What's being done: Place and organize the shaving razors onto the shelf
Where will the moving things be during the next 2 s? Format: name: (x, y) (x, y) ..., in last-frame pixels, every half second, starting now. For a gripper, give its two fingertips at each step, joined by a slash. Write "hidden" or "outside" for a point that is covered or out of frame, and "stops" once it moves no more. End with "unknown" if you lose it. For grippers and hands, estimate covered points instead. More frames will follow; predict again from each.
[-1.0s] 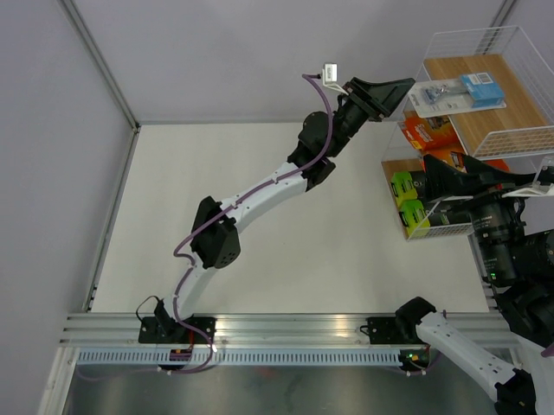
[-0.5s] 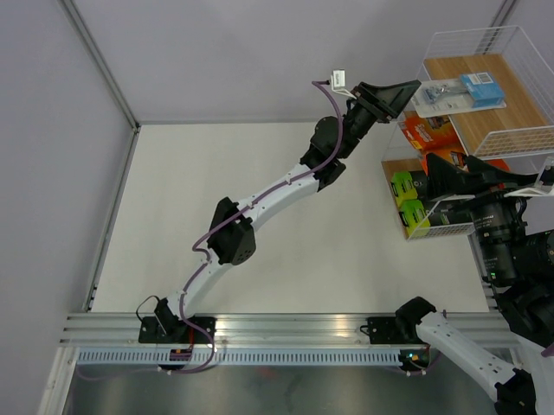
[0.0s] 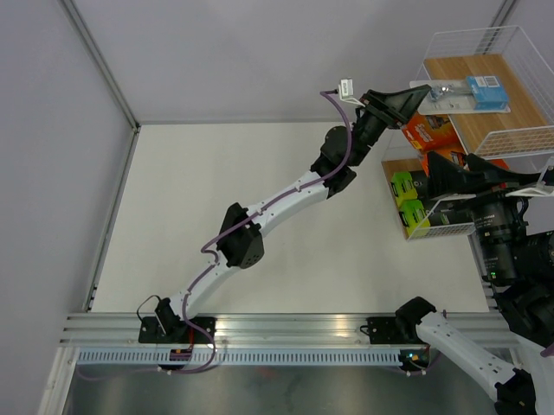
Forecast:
robot's left gripper: (419, 89)/(427, 86) (423, 97)/(432, 93) (381, 90)/(391, 86) (266, 112)/(288, 106) (201, 186)/(228, 177)
robot's right gripper: (431, 149)/(468, 152) (431, 148)/(467, 151) (415, 132)/(453, 130) (360, 131)/(396, 128) (334, 164)/(364, 163)

